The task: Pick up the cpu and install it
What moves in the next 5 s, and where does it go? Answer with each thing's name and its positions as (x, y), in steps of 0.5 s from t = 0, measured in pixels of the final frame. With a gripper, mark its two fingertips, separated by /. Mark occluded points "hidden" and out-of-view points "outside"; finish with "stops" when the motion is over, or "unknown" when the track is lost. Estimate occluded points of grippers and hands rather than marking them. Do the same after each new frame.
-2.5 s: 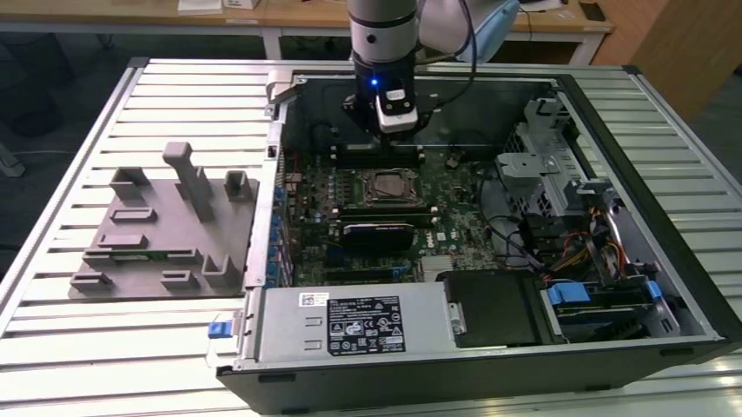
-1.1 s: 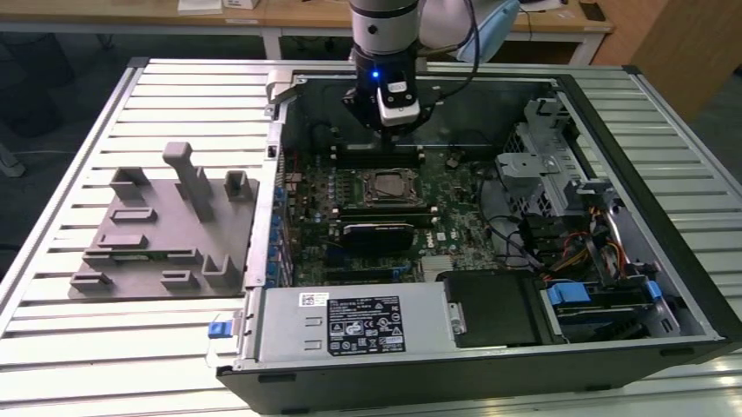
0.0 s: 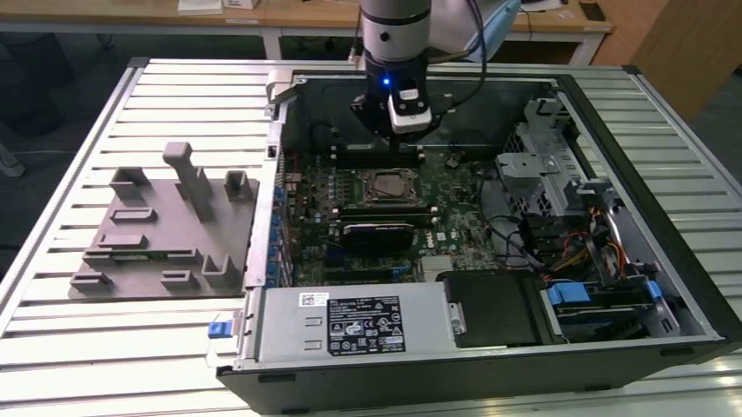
gripper: (397, 155)/(396, 155) (397, 159)/(396, 158) (397, 162)/(396, 162) (397, 165)/(396, 165) (397, 169)/(397, 169) stops

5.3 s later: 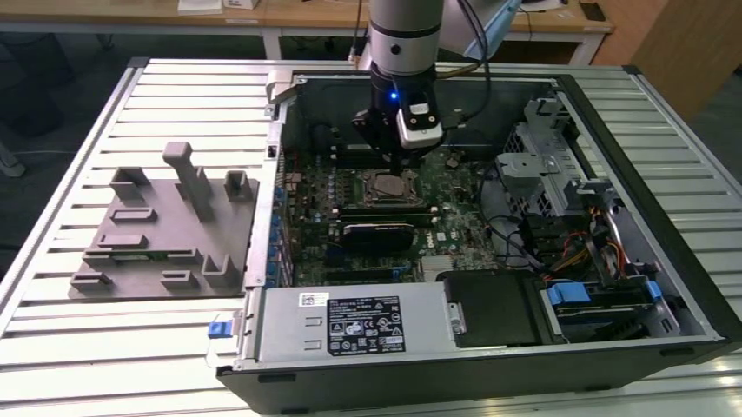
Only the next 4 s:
gripper: (397, 173)/(397, 172) (397, 174)/(397, 174) (398, 177)/(397, 177) (399, 184)/(398, 184) (399, 189)/(399, 189) (399, 192)/(399, 192) stops

